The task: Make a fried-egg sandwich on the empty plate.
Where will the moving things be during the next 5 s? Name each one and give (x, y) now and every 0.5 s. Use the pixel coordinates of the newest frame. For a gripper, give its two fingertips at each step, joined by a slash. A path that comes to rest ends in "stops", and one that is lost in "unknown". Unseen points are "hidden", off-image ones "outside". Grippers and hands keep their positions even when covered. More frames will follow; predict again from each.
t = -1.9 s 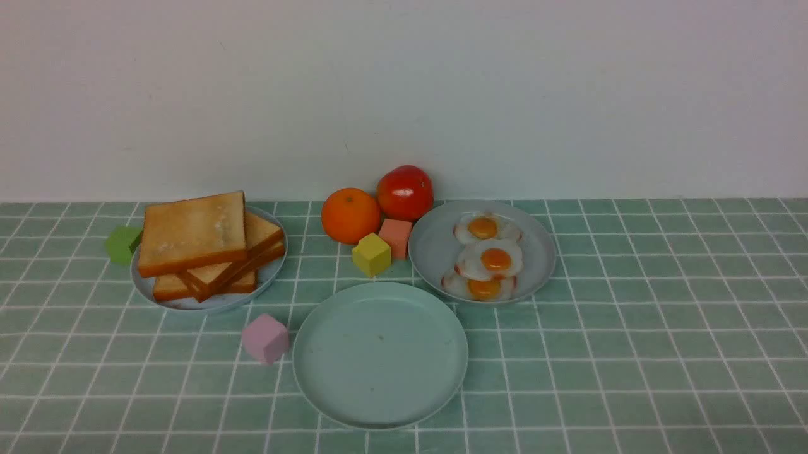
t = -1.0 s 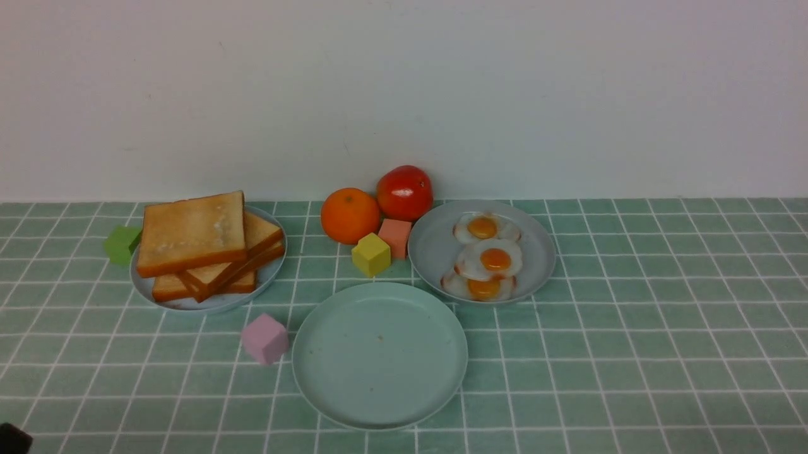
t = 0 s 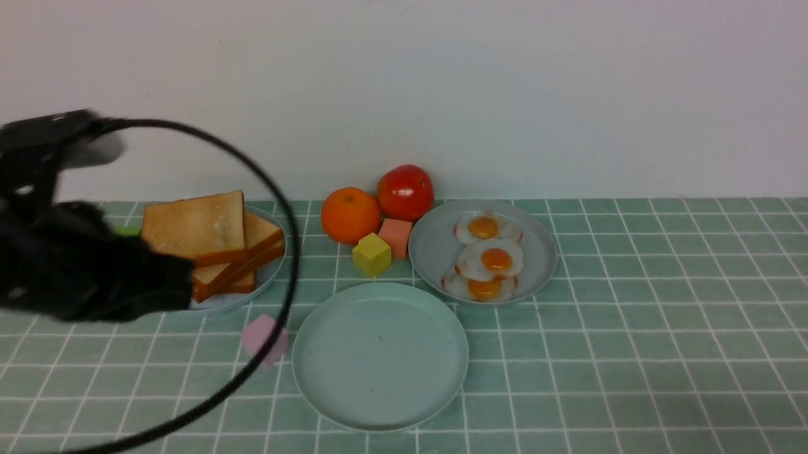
toast slice: (193, 233) (192, 234) (191, 235) (223, 247) (255, 259) (332, 319) (354, 347) (364, 354) stops
robot's left gripper: (187, 293)/(187, 293) (215, 223)/(215, 223) (216, 224)/(231, 254) (218, 244)/(227, 266) (218, 232)/(222, 242) (378, 304)/(383, 315) (404, 341)/(408, 352) (403, 319)/(426, 359) (327, 207)/(327, 207) (114, 309)/(114, 309) (145, 280)/(145, 280)
robot's right gripper: outside outside outside outside outside outside outside (777, 385)/(802, 367) (585, 274)/(616, 275) (518, 246)/(539, 260) (512, 253)/(531, 268)

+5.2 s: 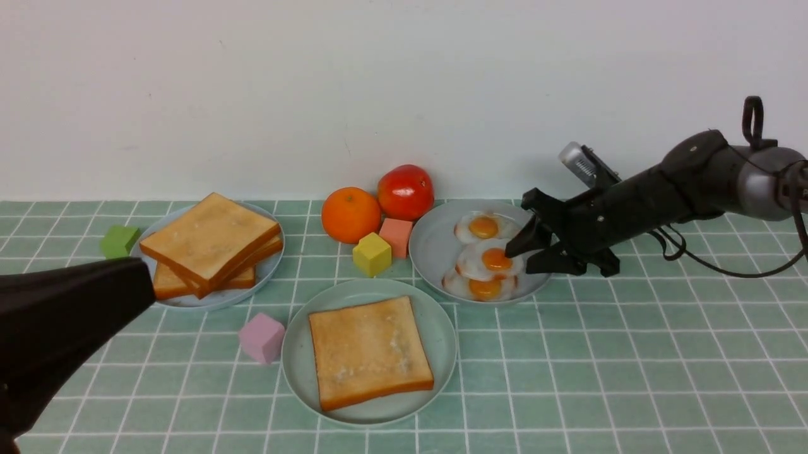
fried egg: (490, 260) (490, 260) (487, 258) (452, 275) (371, 318) (352, 338) (361, 344) stops
robot's left gripper: (145, 279)/(145, 279) (149, 280)/(149, 280) (149, 280)/(149, 280) (149, 284)/(149, 284) (130, 353)/(130, 353) (126, 361)/(126, 361) (125, 362)/(126, 362) (221, 367)/(221, 367) (223, 255)/(224, 256) (208, 254)/(238, 276) (216, 265)/(221, 269)
robot's right gripper: (508, 251)/(527, 266) (505, 249)/(523, 266) (499, 249)/(515, 264) (520, 218)/(523, 221) (399, 263)/(404, 265) (362, 314)/(366, 316) (377, 304)/(402, 312) (578, 247)/(586, 246) (775, 273)/(776, 272) (780, 326)/(782, 325) (771, 323)/(773, 322)

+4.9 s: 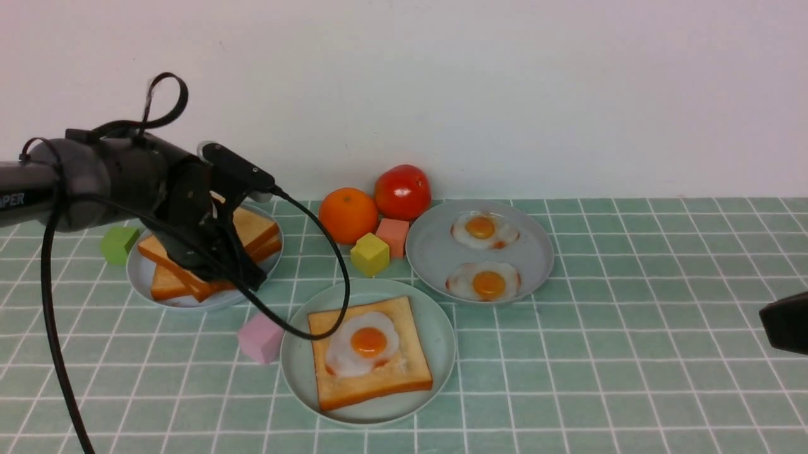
toast slice: (210, 238) (271, 187) (370, 329) (367, 338) stops
robot's left gripper: (217, 268)/(223, 272) (255, 225)/(261, 230) (347, 358)/(349, 366) (352, 371)/(354, 378) (344, 342)/(363, 387) (261, 260)/(269, 266) (100, 451)/(100, 451) outside stops
robot's right gripper: (772, 323)/(773, 322) (777, 328)/(779, 327) outside outside outside outside outside outside outside outside outside

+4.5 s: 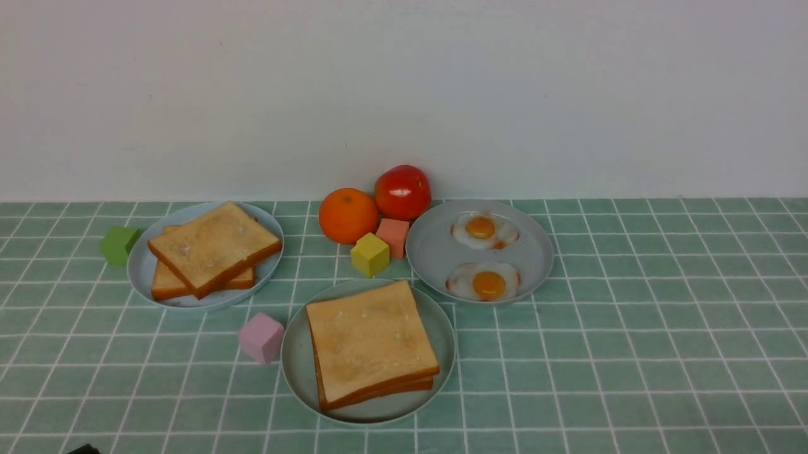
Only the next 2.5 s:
robot's left gripper: outside outside (62, 435)/(62, 435) outside stops

